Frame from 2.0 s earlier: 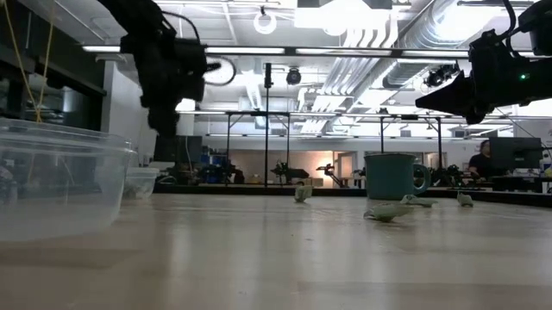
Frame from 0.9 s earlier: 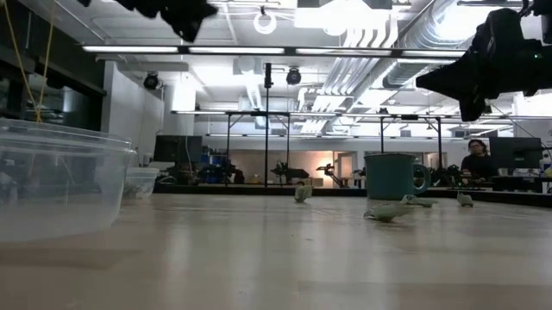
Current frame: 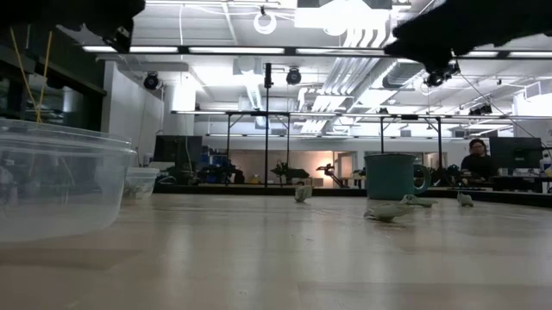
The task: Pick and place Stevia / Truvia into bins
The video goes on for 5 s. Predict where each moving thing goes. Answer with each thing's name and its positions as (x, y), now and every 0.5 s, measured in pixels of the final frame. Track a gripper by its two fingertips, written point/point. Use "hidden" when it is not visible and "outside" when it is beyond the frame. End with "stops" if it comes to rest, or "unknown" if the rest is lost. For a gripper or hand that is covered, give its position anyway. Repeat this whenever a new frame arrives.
pale green sweetener packet: (303, 193) (303, 193) (303, 193) (303, 193) (303, 193) (303, 193) (301, 193) (298, 191) (266, 161) (167, 99) (64, 84)
robot's left gripper: outside (129, 14)/outside (128, 19)/(110, 2) (127, 24)/(109, 9) (127, 25)/(109, 10) (127, 25)/(109, 10) (126, 27)/(108, 11) (126, 28)/(108, 13) (126, 29)/(108, 15) (125, 34)/(107, 19) (125, 34)/(107, 19)
robot's right gripper: (389, 32)/(381, 47) (339, 84)/(341, 87) (294, 148)/(301, 150) (296, 189)/(304, 184) (295, 187)/(303, 185) (295, 203)/(303, 201) (293, 203)/(299, 201) (295, 203)/(298, 202) (275, 186)/(275, 186) (174, 81)/(174, 82) (51, 79)/(51, 79)

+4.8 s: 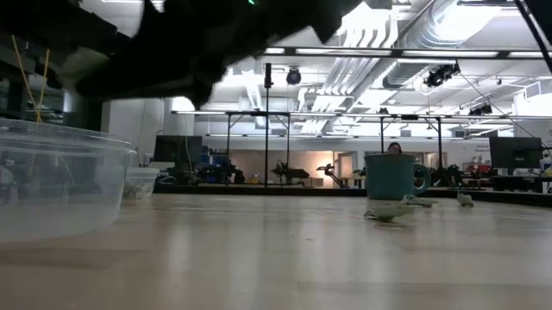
pale green sweetener packet: (85, 69) (33, 108) (45, 203) stops
pale green sweetener packet: (419, 201) (419, 201) (419, 201) (419, 201) (419, 201) (419, 201) (419, 201) (420, 201) (342, 150) (243, 87) (143, 55)
robot's left gripper: (125, 34)/(107, 19) (124, 36)/(106, 21) (124, 37)/(106, 22) (116, 11)/outside (103, 8)/outside (103, 16)/outside (103, 16)/outside (102, 16)/outside (103, 17)/(84, 1) (106, 20)/(89, 4) (108, 22)/(91, 7)
robot's right gripper: (76, 82)/(76, 83) (39, 70)/(48, 78) (143, 76)/(157, 85) (231, 118)/(240, 116) (269, 85)/(274, 91) (361, 150)/(365, 149) (411, 190)/(408, 186) (421, 208)/(418, 205) (398, 202)/(398, 202) (277, 87)/(277, 87) (120, 52)/(120, 52)

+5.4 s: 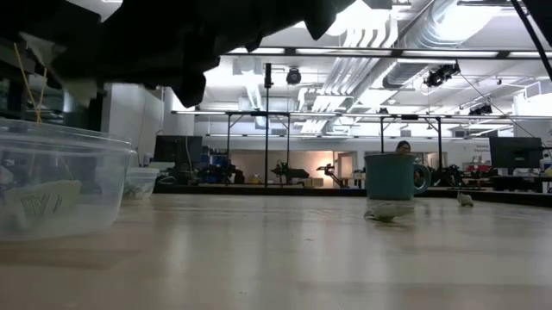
pale green sweetener packet: (60, 68) (73, 162) (91, 201) stops
pale green sweetener packet: (388, 212) (388, 212) (388, 212) (388, 212) (388, 212) (386, 211) (384, 211) (384, 211) (374, 204) (328, 169) (281, 134)
robot's right gripper: (56, 65)/(58, 67) (57, 68)/(81, 99) (183, 87)/(189, 108) (305, 156)/(301, 158) (364, 165)/(356, 167) (399, 217)/(389, 216) (405, 198)/(408, 196) (341, 177)/(352, 180) (356, 198)/(373, 200) (354, 220)/(378, 222) (305, 178)/(306, 179)

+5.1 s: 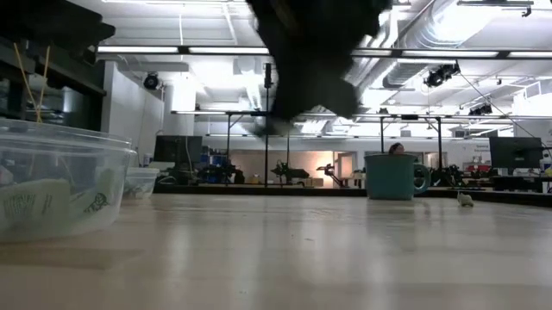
pale green sweetener packet: (272, 127) (145, 32) (97, 130) (59, 208) stops
pale green sweetener packet: hidden hidden hidden hidden hidden hidden hidden (375, 123) (256, 92) (99, 91) (36, 155)
robot's right gripper: (254, 135)/(256, 136) (129, 28)/(129, 29) (33, 45)/(36, 48) (126, 101)/(150, 124) (445, 73)/(435, 80) outside outside outside (223, 58)/(223, 59) (75, 60)/(76, 61) (123, 116)/(140, 131)

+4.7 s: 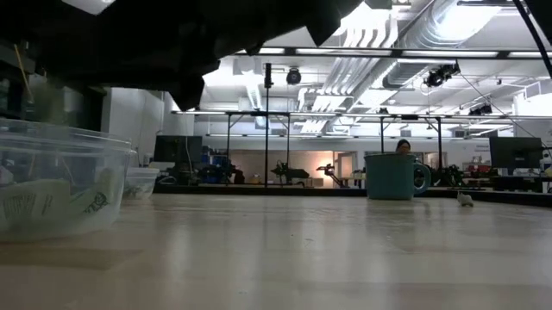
pale green sweetener packet: (47, 103) (28, 189) stops
pale green sweetener packet: (465, 200) (465, 200) (465, 200) (465, 200) (465, 200) (447, 184) (348, 102) (207, 55) (85, 55) (62, 88) (77, 147)
robot's right gripper: (43, 57)/(50, 67) (222, 144)/(238, 148) (387, 144)/(399, 143) (445, 183)/(463, 184) (453, 192)/(468, 192) (460, 208)/(472, 207) (343, 133)/(343, 134) (180, 38)/(180, 38) (63, 44)/(64, 45) (76, 50)/(104, 82) (109, 59)/(133, 85)

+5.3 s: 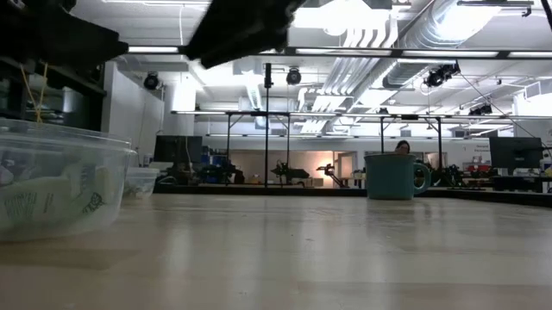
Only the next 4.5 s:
robot's left gripper: (122, 40)/(110, 26) (135, 42)/(126, 31) (138, 60)/(129, 48) (139, 52)/(129, 39) (138, 54)/(128, 42) (138, 56)/(128, 43) (137, 49)/(126, 35) (138, 60)/(128, 47) (128, 43)/(124, 39) (138, 58)/(133, 51)
robot's right gripper: (184, 53)/(198, 62) (245, 53)/(251, 63) (308, 43)/(310, 54) (355, 51)/(353, 61) (358, 79)/(357, 87) (382, 63)/(381, 69) (405, 56)/(402, 62) (415, 74)/(414, 77) (415, 91)/(415, 91) (415, 91)/(415, 91)

